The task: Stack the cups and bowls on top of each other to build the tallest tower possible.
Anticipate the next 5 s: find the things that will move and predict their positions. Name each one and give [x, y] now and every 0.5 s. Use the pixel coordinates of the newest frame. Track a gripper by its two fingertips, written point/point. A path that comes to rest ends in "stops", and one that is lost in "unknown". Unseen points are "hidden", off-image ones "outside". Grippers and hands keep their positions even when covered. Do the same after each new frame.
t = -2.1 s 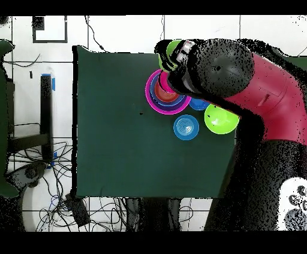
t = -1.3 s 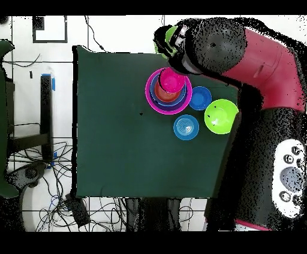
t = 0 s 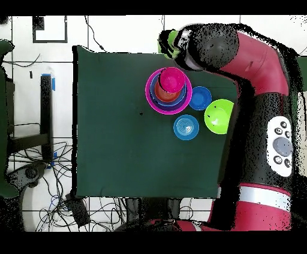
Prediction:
small green cup: [172, 44] [186, 43] [190, 49] [180, 58] [173, 58] [173, 55] [175, 56] [173, 61] [172, 64] stops
gripper: [189, 44]/[189, 44] [203, 42]/[203, 42] [205, 48]/[205, 48] [195, 56]/[195, 56] [186, 58]/[186, 58] [186, 54]/[186, 54] [186, 55]/[186, 55] [185, 60]/[185, 60] [183, 63]/[183, 63] [182, 65]/[182, 65] [182, 65]/[182, 65]

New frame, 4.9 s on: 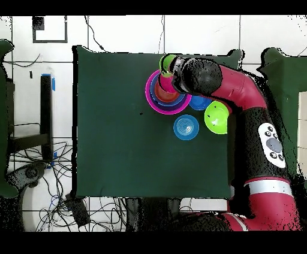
small green cup: [171, 66] [172, 66] [174, 68] [180, 69] [181, 73] [178, 75] [172, 76] stops
gripper: [182, 65]/[182, 65] [182, 66]/[182, 66] [184, 67]/[184, 67] [190, 69]/[190, 69] [194, 75]/[194, 75] [188, 75]/[188, 75] [181, 76]/[181, 76] [179, 76]/[179, 76] [181, 76]/[181, 76] [182, 76]/[182, 76] [178, 74]/[186, 78]

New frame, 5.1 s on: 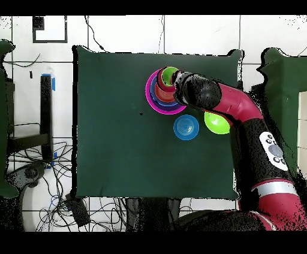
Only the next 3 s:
gripper: [178, 74]/[186, 78] [178, 74]/[186, 78] [180, 71]/[189, 75] [188, 65]/[198, 69] [191, 67]/[202, 71] [187, 80]/[199, 84] [190, 88]/[200, 92]

